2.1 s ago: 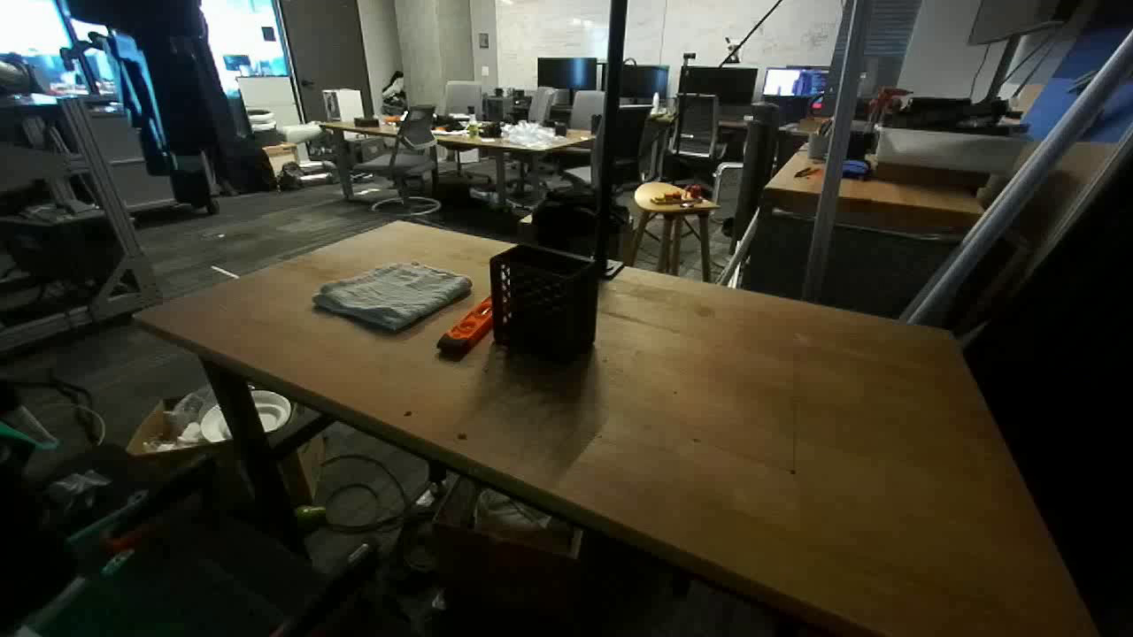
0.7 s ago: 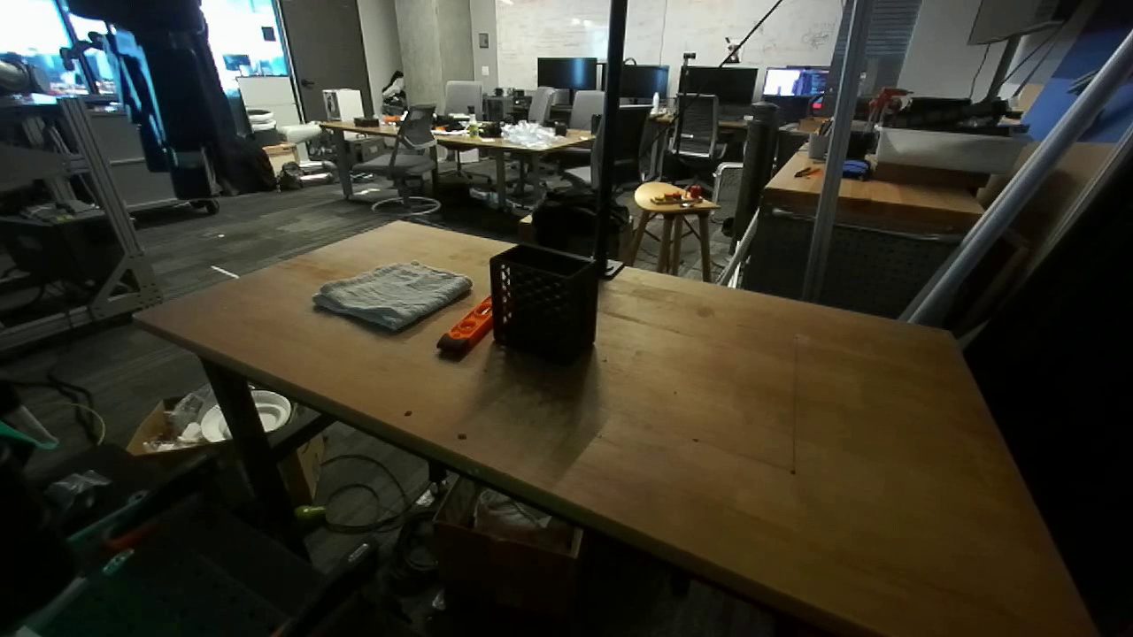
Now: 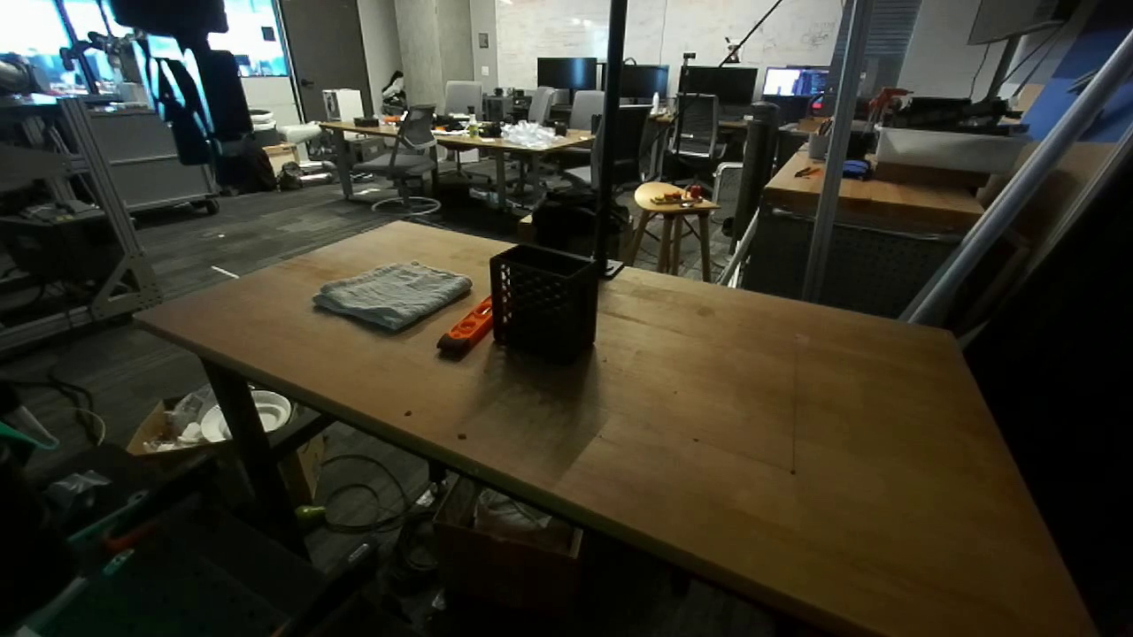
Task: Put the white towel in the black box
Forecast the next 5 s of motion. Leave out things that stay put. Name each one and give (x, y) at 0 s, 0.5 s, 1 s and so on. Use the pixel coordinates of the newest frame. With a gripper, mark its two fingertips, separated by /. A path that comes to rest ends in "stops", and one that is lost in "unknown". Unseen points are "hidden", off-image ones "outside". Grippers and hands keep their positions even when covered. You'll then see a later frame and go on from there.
white towel: (393, 294) (393, 294) (393, 294) (393, 294) (393, 294) (393, 294) (387, 296) (380, 296) (367, 288) (355, 281) (389, 254)
gripper: (233, 185)/(196, 168) (301, 174)/(251, 171) (367, 187)/(312, 193) (418, 201)/(366, 208) (420, 245)/(370, 246) (402, 277)/(351, 280) (401, 295)/(351, 300) (381, 306)/(346, 310) (345, 318)/(337, 318) (347, 289)/(346, 289) (391, 236)/(390, 237)

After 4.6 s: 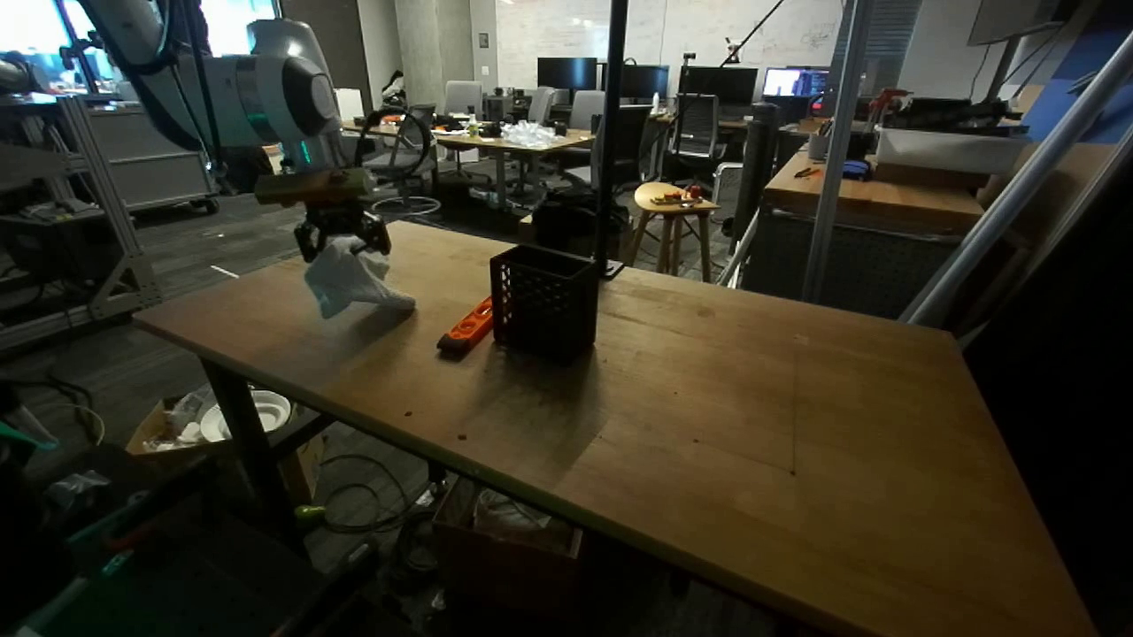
white towel: (352, 280) (398, 248) (444, 216) (501, 190) (531, 215) (544, 240) (545, 251) (530, 245) (509, 245) (492, 248) (492, 248)
black perforated box: (544, 303) (544, 303) (544, 303) (544, 303) (544, 303) (545, 303) (538, 299) (521, 292) (505, 291) (494, 292) (494, 292)
orange and black tool: (487, 317) (487, 317) (487, 317) (487, 317) (487, 317) (487, 317) (484, 317) (475, 316) (460, 314) stops
gripper: (355, 276)/(353, 276) (400, 231)/(399, 231) (449, 214)/(448, 214) (508, 186)/(508, 186) (537, 212)/(536, 212) (556, 263)/(555, 263) (548, 283)/(547, 283) (524, 281)/(521, 281) (508, 268)/(486, 266) (493, 225)/(445, 230) (487, 218)/(447, 225)

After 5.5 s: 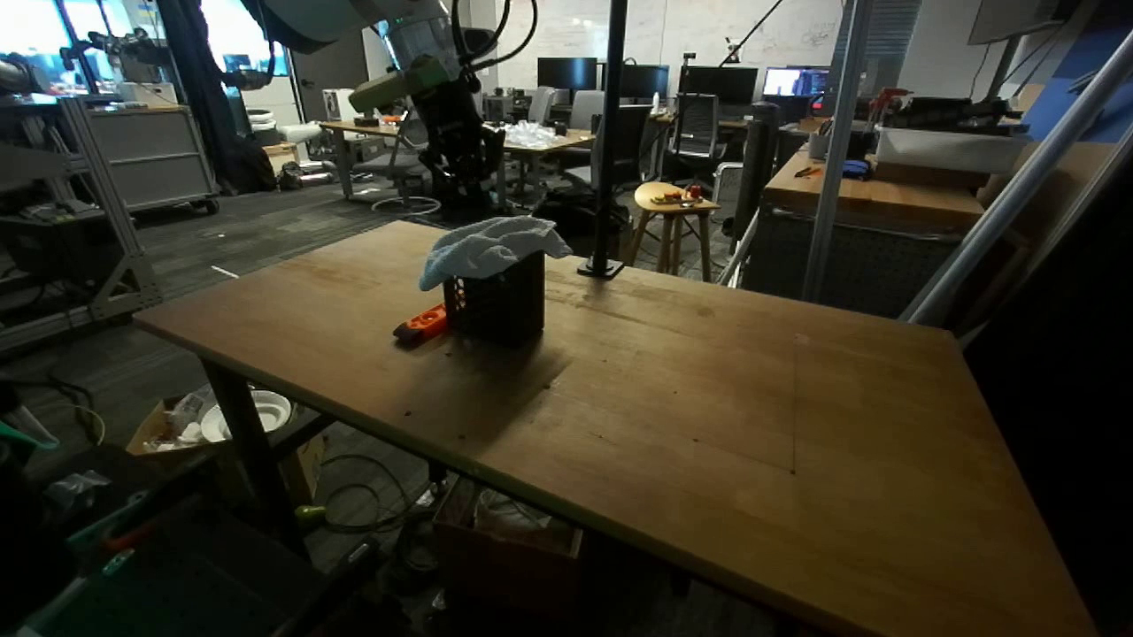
white towel: (492, 248) (496, 249) (500, 249) (491, 259) (480, 271) stops
black perforated box: (494, 292) (495, 290) (496, 289) (488, 287) (479, 285) stops
gripper: (491, 209)/(481, 211) (501, 215)/(498, 216) (506, 263)/(503, 263) (490, 302)/(488, 301) (482, 298)/(480, 297) (473, 275)/(469, 275) (466, 228)/(462, 228) (443, 208)/(439, 208) (411, 217)/(407, 218) (406, 222)/(401, 224) (432, 224)/(426, 227)

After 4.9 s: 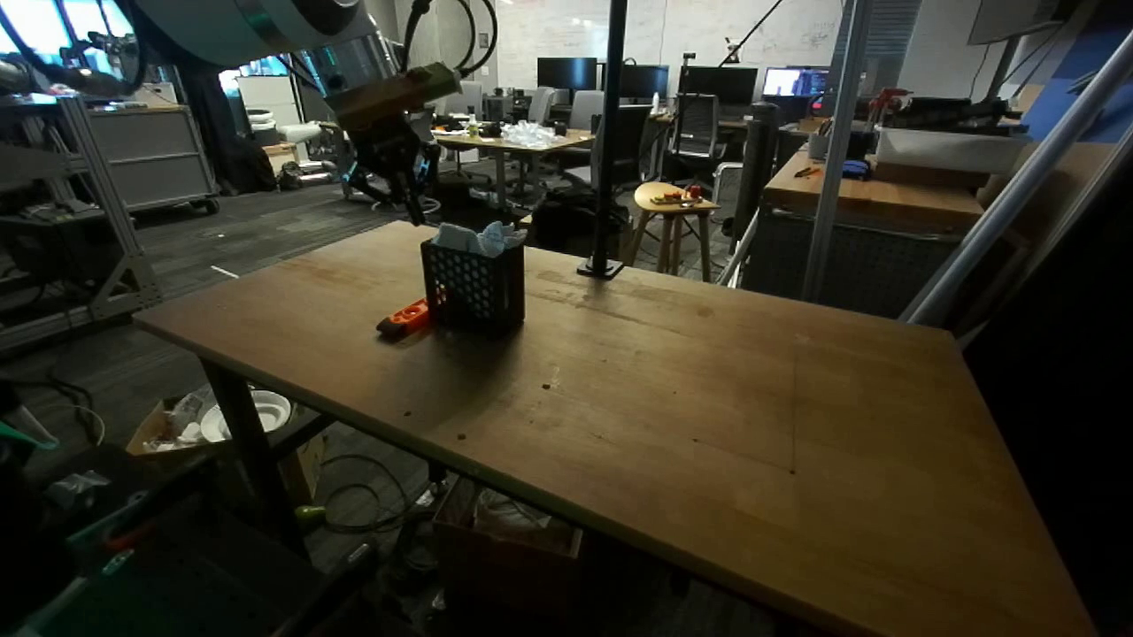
white towel: (475, 264) (475, 264) (475, 264) (475, 264) (475, 265) (475, 267) (474, 270) (473, 276) (468, 278) (446, 278) (441, 276)
black perforated box: (473, 283) (473, 283) (473, 283) (473, 283) (473, 283) (473, 283) (472, 283) (471, 285) (468, 286) (447, 283) (441, 281)
gripper: (422, 223)/(417, 225) (457, 220)/(437, 230) (470, 208)/(421, 232) (470, 216)/(418, 242) (460, 238)/(434, 251) (457, 237)/(453, 239) (454, 250)/(449, 253) (457, 262)/(453, 264) (460, 263)/(445, 268) (443, 258)/(418, 263) (428, 242)/(425, 242)

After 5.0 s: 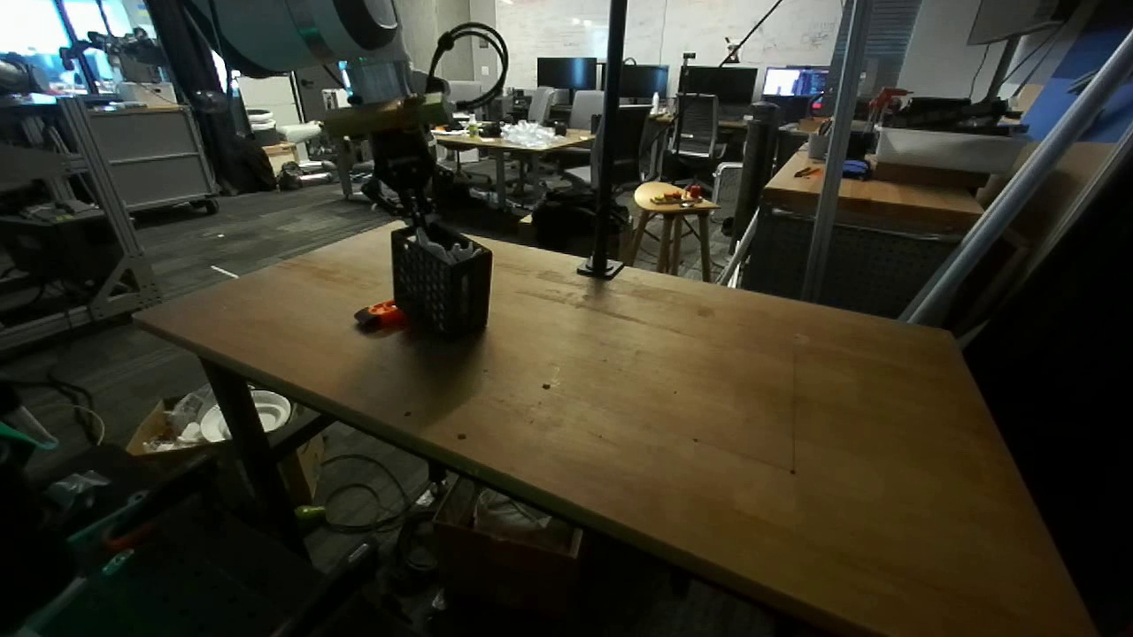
white towel: (441, 276) (442, 276) (443, 276) (443, 280) (443, 289) (442, 293) (441, 303) stops
gripper: (428, 242)/(425, 242) (428, 239)/(425, 240) (428, 239)/(425, 240) (428, 262)/(425, 263) (429, 273)/(425, 273) (433, 275)/(429, 275) (447, 310)/(444, 310) (445, 309)/(440, 308) (453, 300)/(424, 299) (448, 280)/(413, 282) (428, 274)/(423, 274)

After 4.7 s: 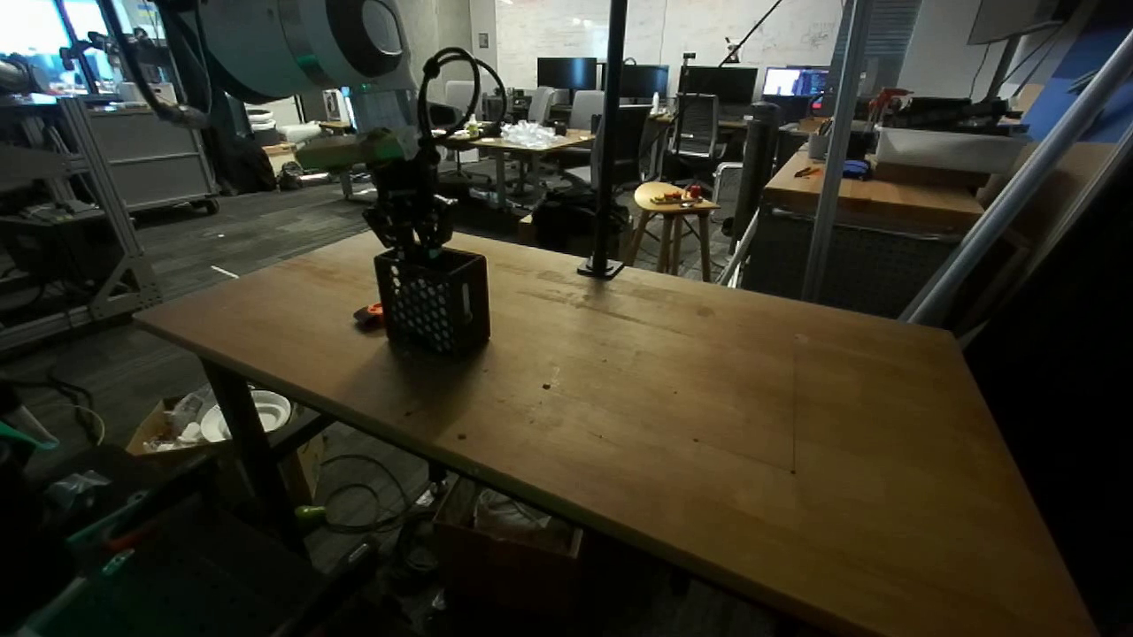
gripper: (436, 277)/(417, 278) (439, 265)/(433, 266) (468, 251)/(462, 252) (472, 264)/(466, 265) (472, 264)/(466, 265) (470, 263)/(465, 264) (463, 262)/(457, 263) (453, 262)/(447, 263) (450, 259)/(444, 260) (449, 268)/(444, 269) (463, 289)/(458, 289)

